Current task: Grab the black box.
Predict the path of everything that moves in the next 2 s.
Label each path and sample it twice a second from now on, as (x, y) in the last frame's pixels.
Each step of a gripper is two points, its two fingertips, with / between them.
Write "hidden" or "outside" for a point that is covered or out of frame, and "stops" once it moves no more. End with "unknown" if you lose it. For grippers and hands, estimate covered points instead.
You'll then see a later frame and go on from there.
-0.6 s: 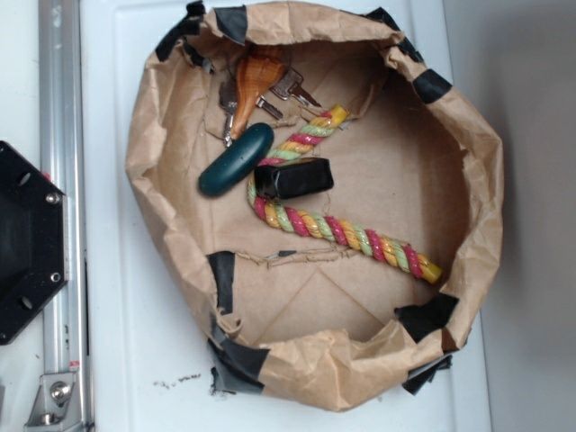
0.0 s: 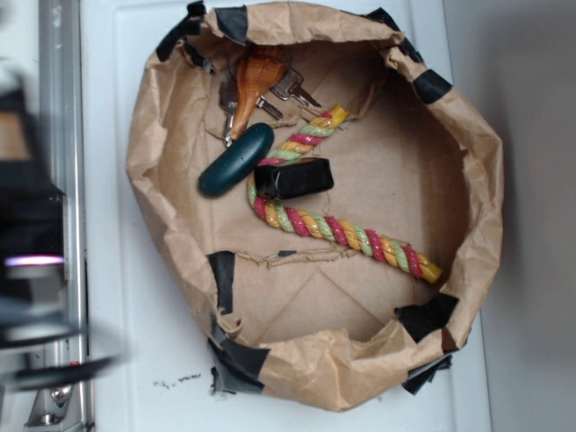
black robot gripper: outside (233, 256)/(238, 146) (297, 220)/(298, 126) (312, 224)/(314, 141) (324, 230)/(329, 158)

